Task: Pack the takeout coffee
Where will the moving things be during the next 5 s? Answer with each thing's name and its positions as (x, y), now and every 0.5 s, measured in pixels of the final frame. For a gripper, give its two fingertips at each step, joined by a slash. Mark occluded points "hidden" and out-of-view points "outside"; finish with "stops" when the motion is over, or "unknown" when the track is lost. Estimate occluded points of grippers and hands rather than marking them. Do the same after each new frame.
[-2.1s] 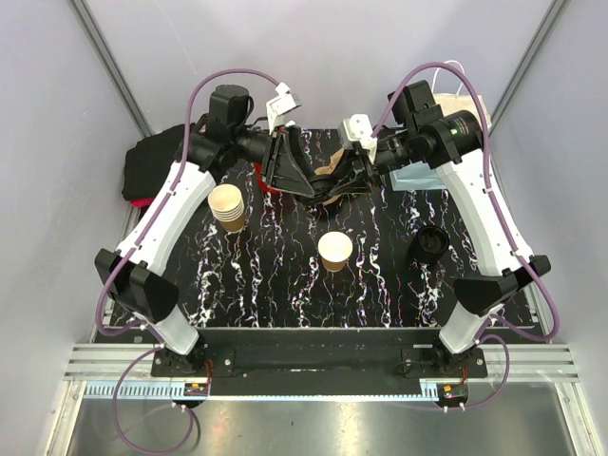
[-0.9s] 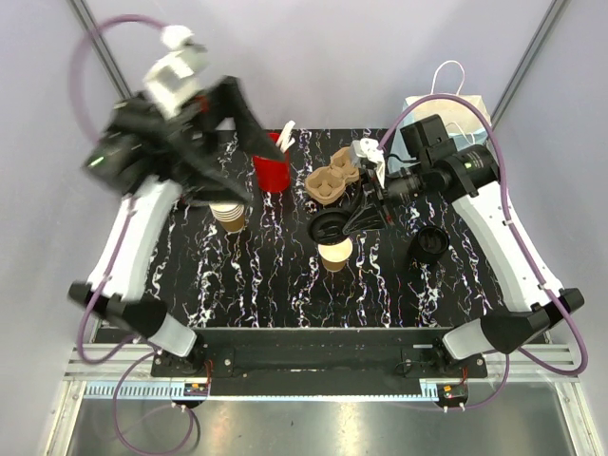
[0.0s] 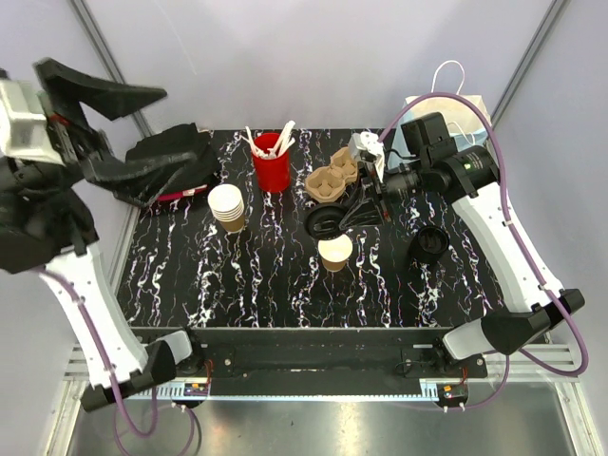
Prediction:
black plastic cup lid: (325, 221) (326, 221) (331, 237) (333, 239) (333, 237) (333, 235) (334, 235) (332, 224) (314, 201) stops
robot's left gripper: (163, 87)/(191, 147) (211, 123)/(247, 147) (272, 168)/(289, 202) (316, 198)/(321, 232) (332, 216)/(334, 248) (338, 221)/(339, 241) (341, 226)/(341, 231) (339, 216)/(340, 221) (313, 188)/(316, 189) (315, 189)/(318, 188) (316, 185)/(318, 184)
robot's right gripper: (339, 224)/(338, 217) (339, 225)/(339, 218) (342, 238)/(342, 233) (343, 241)/(342, 236) (342, 238)/(341, 233) (341, 237)/(341, 232) (344, 238)/(344, 232) (355, 219)/(366, 190) (346, 217)/(355, 187) (316, 220)/(321, 201) (314, 211)/(319, 196)

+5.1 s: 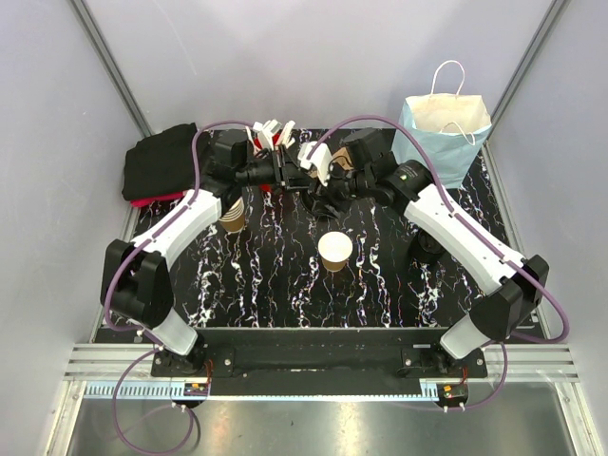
black plastic cup lid: (317, 200) (317, 200) (316, 199) (317, 199) (319, 203) (328, 203) (347, 198) (356, 201) (353, 212) (345, 229) (335, 242)
robot's left gripper: (316, 186)/(318, 184) (315, 184)/(317, 183) (313, 185)/(315, 184) (312, 184)/(314, 182) (310, 185)/(316, 180) (294, 178)/(304, 169) (269, 149)/(284, 152) (238, 137)/(263, 149) (203, 141)/(234, 152) (184, 145)/(216, 148) (191, 150)/(220, 153)
robot's right gripper: (314, 209)/(318, 196) (313, 208)/(317, 195) (311, 206)/(314, 197) (311, 206)/(311, 204) (314, 210)/(314, 209) (326, 215)/(326, 214) (344, 207)/(344, 206) (348, 214)/(348, 212) (349, 220)/(349, 219) (342, 239)/(342, 238) (332, 252)/(332, 251)

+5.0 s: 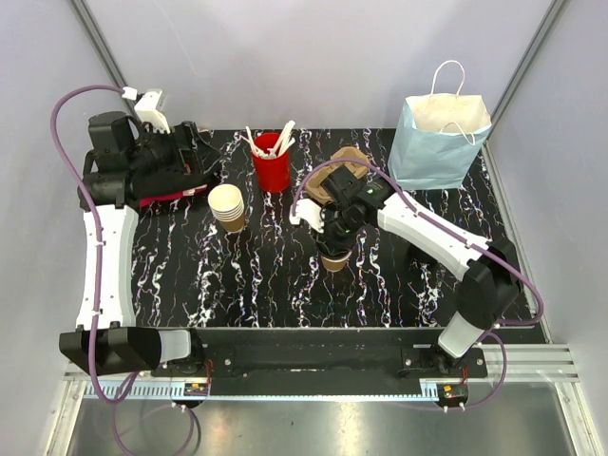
robot's left gripper: (191, 150)/(220, 153) (193, 153)/(221, 155) (194, 153)/(222, 155) (196, 154)/(223, 156) (197, 156)/(223, 157) (197, 156)/(223, 158) (197, 156)/(223, 158) (211, 162)/(234, 166) (271, 186)/(289, 197) (302, 217)/(317, 225) (318, 233)/(332, 241)
robot's right gripper: (332, 252)/(332, 251) (332, 249)/(332, 248) (333, 252)/(333, 251) (334, 254)/(334, 253) (333, 255)/(333, 255) (333, 258)/(334, 253) (331, 254)/(332, 242) (334, 239)/(343, 206) (363, 224)/(382, 198) (372, 232)/(393, 209) (381, 236)/(404, 216)

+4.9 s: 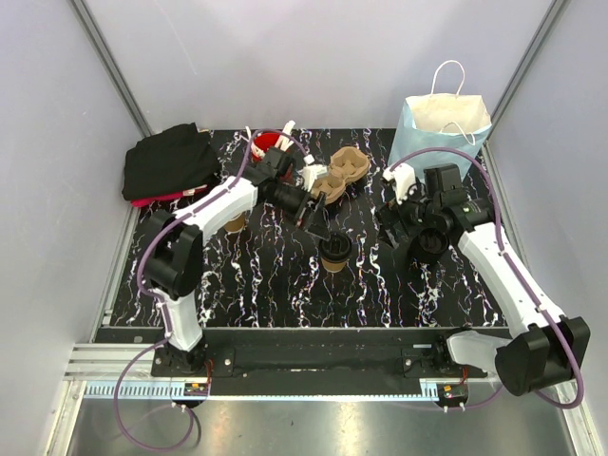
robot's left gripper: (316, 230)/(330, 238) (320, 236)/(333, 244) (322, 239)/(336, 245) (324, 242)/(334, 246) (328, 243)/(334, 245) (333, 246)/(339, 249) stops
robot's right gripper: (379, 236)/(402, 216) (381, 239)/(403, 219) (381, 240)/(404, 220) (380, 242)/(401, 222) (371, 243)/(388, 228) (358, 244)/(369, 236) (358, 254)/(365, 248) (356, 256)/(361, 253) (355, 258)/(359, 257) (355, 260)/(356, 260) (354, 260)/(355, 261)

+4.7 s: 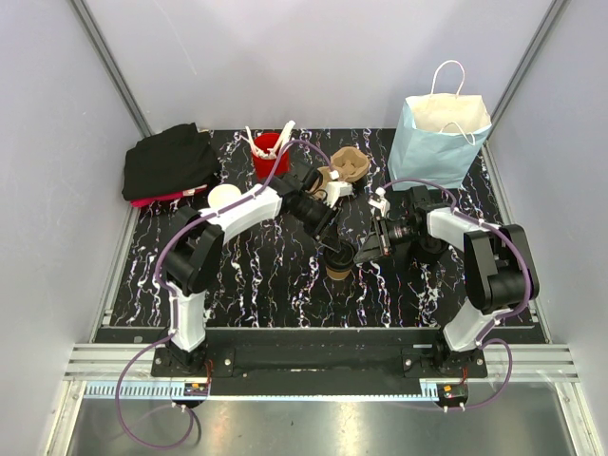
robot's left gripper: (334, 246)/(339, 250) (334, 246)/(339, 251) (334, 246)/(340, 251) (338, 248)/(343, 254) (338, 248)/(343, 254) (337, 248)/(343, 254) (335, 249)/(341, 255) (336, 249)/(342, 254) (329, 239)/(341, 251) (319, 226)/(332, 241) (315, 241)/(327, 256)
robot's right gripper: (355, 260)/(356, 260) (354, 260)/(355, 261) (355, 252)/(358, 252) (354, 239)/(357, 239) (355, 247)/(358, 247) (355, 248)/(357, 248) (352, 249)/(354, 250) (351, 236)/(359, 234) (351, 234)/(361, 231) (352, 245)/(362, 241) (356, 260)/(363, 254)

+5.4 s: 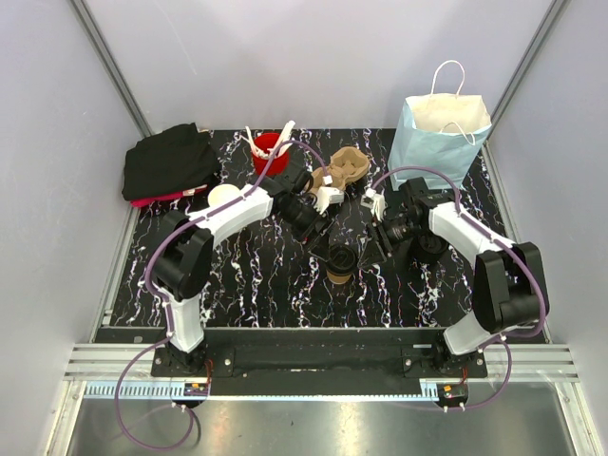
robot's left gripper: (317, 245)/(329, 259) (319, 245)/(331, 258) (320, 247)/(331, 259) (320, 248)/(331, 259) (325, 234)/(336, 246) (317, 227)/(329, 239) (321, 233)/(333, 244) (319, 237)/(331, 248) (316, 237)/(329, 248) (312, 236)/(324, 247) (309, 248)/(320, 259)
robot's right gripper: (359, 266)/(363, 261) (357, 269)/(362, 265) (357, 268)/(360, 266) (356, 267)/(359, 266) (354, 256)/(358, 254) (354, 256)/(360, 253) (353, 255)/(360, 252) (348, 241)/(355, 238) (345, 234)/(353, 231) (351, 238)/(362, 232) (340, 251)/(352, 242)

